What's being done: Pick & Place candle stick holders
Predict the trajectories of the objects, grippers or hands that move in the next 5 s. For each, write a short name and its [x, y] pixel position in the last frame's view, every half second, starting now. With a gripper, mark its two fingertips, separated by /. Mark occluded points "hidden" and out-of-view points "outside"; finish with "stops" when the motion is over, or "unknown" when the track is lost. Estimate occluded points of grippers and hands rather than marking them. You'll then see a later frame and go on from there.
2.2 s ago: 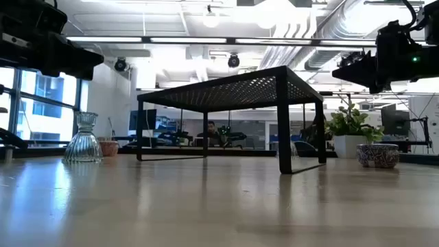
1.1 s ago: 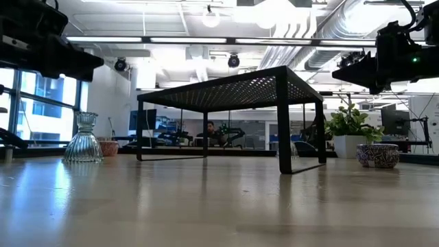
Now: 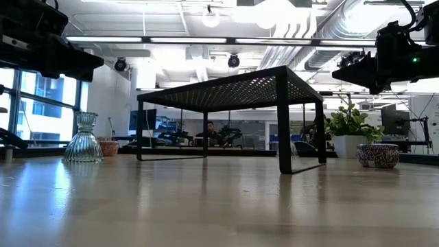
ribbed glass candlestick holder: [285, 145] [285, 145] [285, 145] [285, 145] [285, 145] [285, 145] [285, 145] [285, 145] [283, 119] [253, 91] [221, 73]
robot's left gripper: [100, 63]/[100, 63] [102, 60]/[101, 60] [109, 63]/[109, 63] [107, 65]/[107, 65] [110, 66]/[109, 66] [111, 62]/[111, 62] [110, 63]/[110, 63] [110, 63]/[110, 63] [111, 63]/[110, 63] [114, 66]/[114, 66] [115, 66]/[115, 66]
robot's right gripper: [332, 76]/[332, 76] [332, 76]/[332, 76] [332, 73]/[332, 73] [336, 43]/[336, 43] [308, 70]/[309, 70] [282, 102]/[292, 107] [280, 125]/[295, 126] [279, 133]/[289, 133] [276, 121]/[283, 121] [253, 49]/[260, 53] [219, 61]/[225, 66]

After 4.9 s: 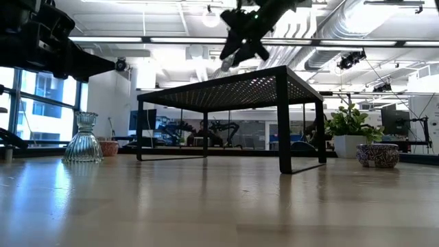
ribbed glass candlestick holder: [224, 71] [218, 80] [215, 82] stops
robot's left gripper: [115, 66]/[115, 66] [115, 67]/[115, 67] [114, 67]/[114, 67] [114, 67]/[114, 67] [114, 66]/[114, 66] [114, 67]/[114, 67] [113, 67]/[113, 67] [113, 68]/[113, 68] [112, 70]/[112, 70] [106, 68]/[106, 68] [91, 93]/[90, 91]
robot's right gripper: [222, 59]/[228, 64] [211, 69]/[217, 72] [210, 69]/[216, 73] [210, 70]/[216, 73] [208, 73]/[213, 77] [205, 71]/[213, 75] [219, 17]/[224, 21] [259, 31]/[259, 31] [327, 22]/[327, 22] [320, 29]/[320, 29] [315, 30]/[315, 30]

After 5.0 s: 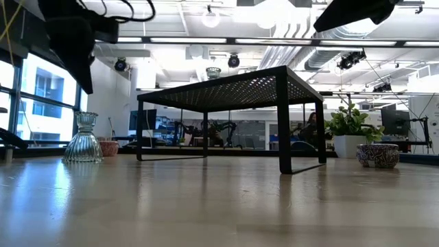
ribbed glass candlestick holder: [84, 138] [84, 138] [84, 138] [84, 138] [86, 132] [92, 98] [107, 63] [119, 61] [131, 55] [143, 50] [148, 46]
robot's left gripper: [91, 93]/[90, 91] [93, 103]/[97, 99] [86, 121]/[86, 119] [84, 128]/[83, 126] [86, 129]/[84, 127] [93, 83]/[89, 77] [109, 57]/[102, 46] [118, 56]/[111, 44] [126, 50]/[120, 38] [140, 40]/[134, 25] [144, 38]/[137, 23]
robot's right gripper: [315, 30]/[315, 30] [315, 30]/[315, 30] [312, 26]/[312, 26] [312, 25]/[312, 25] [312, 25]/[312, 25] [278, 12]/[278, 12] [163, 30]/[168, 38] [117, 25]/[138, 47] [113, 24]/[132, 45] [110, 33]/[125, 50] [112, 32]/[123, 46]

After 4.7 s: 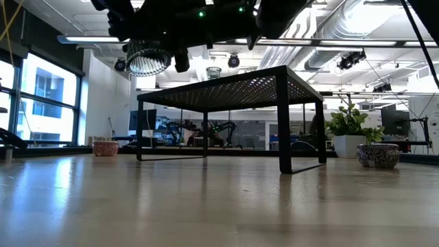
ribbed glass candlestick holder: [147, 47] [149, 45] [151, 42] [163, 43] [216, 60] [247, 74] [247, 79] stops
robot's left gripper: [143, 38]/[137, 24] [150, 34]/[143, 16] [151, 23]/[144, 7] outside [132, 23]/[132, 23] [138, 24]/[138, 24] [141, 41]/[141, 41] [141, 42]/[141, 42] stops
robot's right gripper: [112, 32]/[123, 47] [112, 35]/[122, 48] [114, 39]/[120, 47] [135, 3]/[141, 11] [209, 37]/[214, 40] [231, 66]/[236, 69] [230, 71]/[235, 74] [232, 77]/[237, 80] [230, 76]/[237, 81] [232, 76]/[240, 80] [237, 70]/[247, 78]

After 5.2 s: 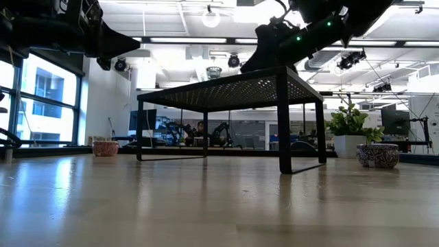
ribbed glass candlestick holder: hidden hidden hidden hidden hidden hidden hidden hidden [338, 45] [291, 66] [286, 73]
robot's left gripper: [140, 44]/[140, 44] [140, 50]/[140, 50] [138, 61]/[138, 61] [136, 63]/[136, 63] [135, 64]/[135, 64] [134, 67]/[134, 67] stops
robot's right gripper: [240, 70]/[250, 78] [265, 59]/[271, 67] [302, 47]/[303, 49] [371, 32]/[371, 32] outside outside outside outside [312, 9]/[320, 16] [279, 68]/[285, 71] [277, 72]/[284, 75]

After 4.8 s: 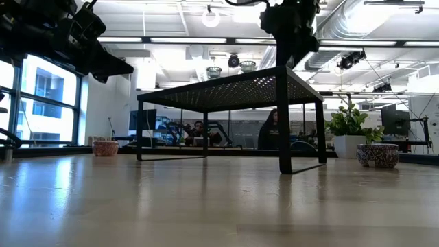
robot's left gripper: [133, 69]/[133, 69] [133, 70]/[132, 70] [133, 70]/[133, 70] [133, 70]/[133, 70] [131, 68]/[131, 68] [129, 71]/[129, 71] [118, 64]/[118, 64] [111, 60]/[111, 60] [79, 58]/[77, 56] [42, 73]/[12, 45] outside
robot's right gripper: [278, 72]/[284, 75] [274, 72]/[283, 75] [272, 60]/[281, 65] [281, 25]/[289, 32] outside [291, 23]/[291, 23] [300, 28]/[300, 29] stops

